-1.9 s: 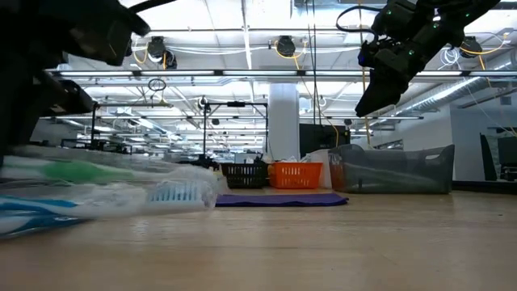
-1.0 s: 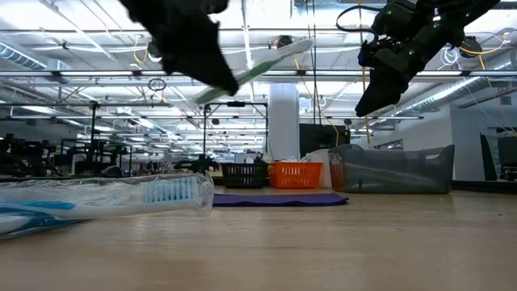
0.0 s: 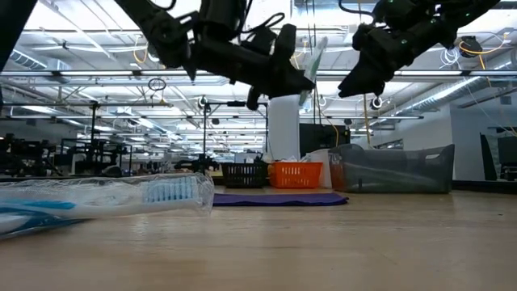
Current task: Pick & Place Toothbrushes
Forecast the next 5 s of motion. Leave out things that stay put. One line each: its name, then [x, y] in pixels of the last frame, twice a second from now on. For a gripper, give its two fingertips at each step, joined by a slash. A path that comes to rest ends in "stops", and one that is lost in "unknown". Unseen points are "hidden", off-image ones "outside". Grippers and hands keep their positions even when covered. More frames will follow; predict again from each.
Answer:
green wrapped toothbrush: [313, 71] [319, 70] [324, 61] [326, 60] [326, 62] [337, 82] [362, 112] [386, 126] [400, 131] [396, 147] [389, 176]
robot's left gripper: [311, 85]/[312, 84] [321, 83]/[322, 82] [326, 73]/[328, 72] [327, 73]/[329, 71] [326, 77]/[328, 74] [310, 102]/[319, 94] [272, 119]/[280, 112] [236, 126]/[241, 118] [187, 106]/[189, 93] [170, 98]/[169, 82] [124, 96]/[114, 76]
robot's right gripper: [339, 88]/[339, 95] [329, 66]/[329, 76] [321, 46]/[319, 56] [320, 48]/[319, 50] [321, 49]/[320, 50] [328, 68]/[328, 69] [351, 103]/[351, 104] [379, 121]/[379, 121] [392, 128]/[392, 128] stops

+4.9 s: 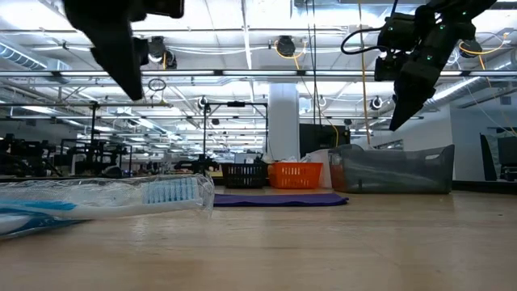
blue wrapped toothbrush: [93, 199] [93, 199] [93, 199] [105, 160] [116, 121] [202, 91] [282, 62] [301, 49] stops
robot's left gripper: [141, 100]/[136, 84] [38, 137]/outside outside outside outside [163, 123]/[162, 122] [280, 89]/[280, 88] [303, 52]/[304, 51] [306, 67]/[307, 66] stops
robot's right gripper: [391, 127]/[391, 129] [388, 125]/[388, 127] [384, 124]/[384, 126] [384, 124]/[384, 126] [384, 124]/[384, 126] [383, 123]/[383, 125] [364, 115]/[364, 118] [336, 89]/[335, 93] [320, 49]/[319, 55] [310, 32]/[308, 43] [297, 42]/[296, 46]

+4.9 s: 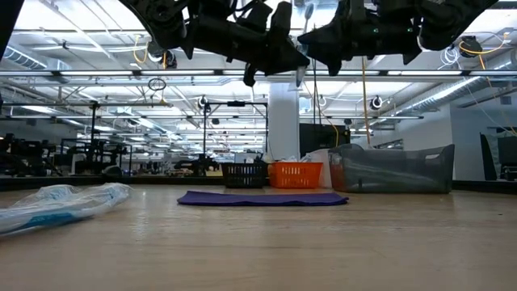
blue wrapped toothbrush: [305, 45] [301, 58] [296, 71] [280, 92] [256, 120] [251, 140] [254, 148] [254, 149] [253, 150] [249, 162] [247, 169]
robot's left gripper: [307, 63]/[308, 62] [305, 66]/[307, 64] [286, 76]/[288, 74] [283, 69]/[285, 66] [276, 78]/[278, 76] [275, 79]/[277, 78] [275, 79]/[277, 78] [275, 80]/[277, 78] [273, 83]/[275, 81] [269, 88]/[271, 87] [235, 118]/[237, 117]
robot's right gripper: [297, 38]/[296, 47] [296, 44]/[296, 44] [297, 52]/[297, 53] [276, 93]/[276, 93] [248, 118]/[248, 118] [248, 139]/[248, 140] [249, 144]/[252, 147] [248, 145]/[251, 150] [249, 135]/[254, 141] [247, 132]/[254, 139] [244, 134]/[249, 142]

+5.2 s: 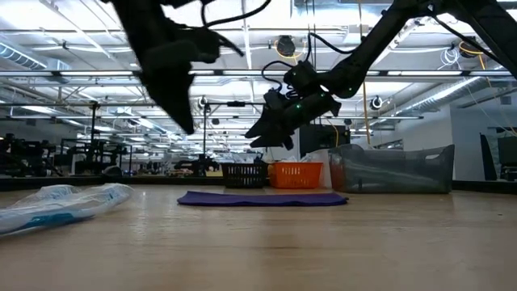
blue wrapped toothbrush: [31, 204] [31, 204] [34, 204] [39, 203] [40, 203] [43, 205] [43, 205] [40, 205] [44, 205] [47, 205] [50, 205]
blue wrapped toothbrush: [55, 211] [55, 211] [55, 211] [59, 212] [61, 212] [65, 213] [65, 213] [65, 213] [65, 213] [65, 213] [71, 213]
robot's left gripper: [197, 133]/[198, 132] [104, 158]/[105, 157] [29, 195]/[31, 193] [43, 207]/[45, 204] [39, 202]/[40, 198] [64, 191]/[65, 186] [60, 196]/[62, 191] [41, 199]/[43, 194] [61, 193]/[62, 188] [87, 182]/[89, 176] [95, 183]/[99, 172]
robot's right gripper: [245, 136]/[250, 144] [238, 135]/[241, 146] [233, 133]/[235, 144] stops

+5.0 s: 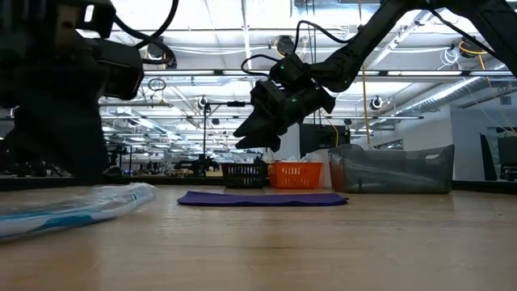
blue wrapped toothbrush: [50, 205] [46, 205] [45, 201] [44, 197] [121, 139] [185, 91] [188, 90] [195, 90] [205, 93] [211, 101] [225, 112]
robot's left gripper: [95, 183]/[99, 172] [71, 202]/[81, 180] [57, 235]/[70, 228] [83, 199]/[84, 199] [165, 101]/[165, 101] [204, 62]/[204, 62] [211, 61]/[211, 61] [215, 63]/[215, 63] [219, 61]/[219, 61] [215, 59]/[219, 56] [208, 49]/[215, 40]
robot's right gripper: [234, 135]/[236, 146] [234, 135]/[236, 146] [234, 136]/[236, 146] [235, 137]/[237, 147] [233, 134]/[234, 145] [205, 91]/[205, 105] [196, 65]/[195, 81] [196, 81]/[197, 96] [195, 78]/[195, 80] [196, 82]/[197, 83] [222, 107]/[222, 107]

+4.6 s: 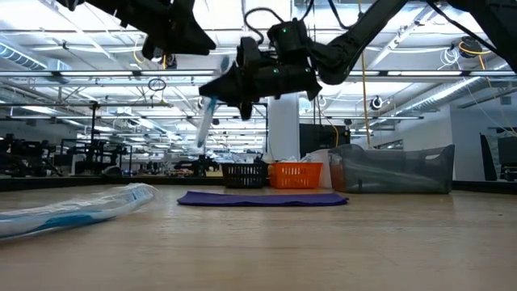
blue wrapped toothbrush: [212, 103] [228, 115] [244, 127] [250, 134] [247, 138] [245, 139] [249, 141] [255, 147] [259, 154] [264, 160] [265, 161]
robot's left gripper: [212, 55]/[217, 50] [207, 52]/[214, 42] [201, 60]/[208, 51] [204, 75]/[212, 67] [208, 72]/[216, 63] [208, 72]/[216, 63] [208, 72]/[216, 63] [208, 72]/[216, 63] [208, 72]/[216, 63] [207, 78]/[214, 66] [167, 127]/[174, 109]
robot's right gripper: [199, 87]/[199, 88] [228, 110]/[228, 111] [243, 124]/[243, 124] [242, 127]/[242, 127] [239, 124]/[239, 125] [237, 129]/[237, 129] [237, 128]/[240, 131] [237, 124]/[245, 131] [243, 118]/[250, 124] [230, 115]/[235, 124] [220, 110]/[219, 124]

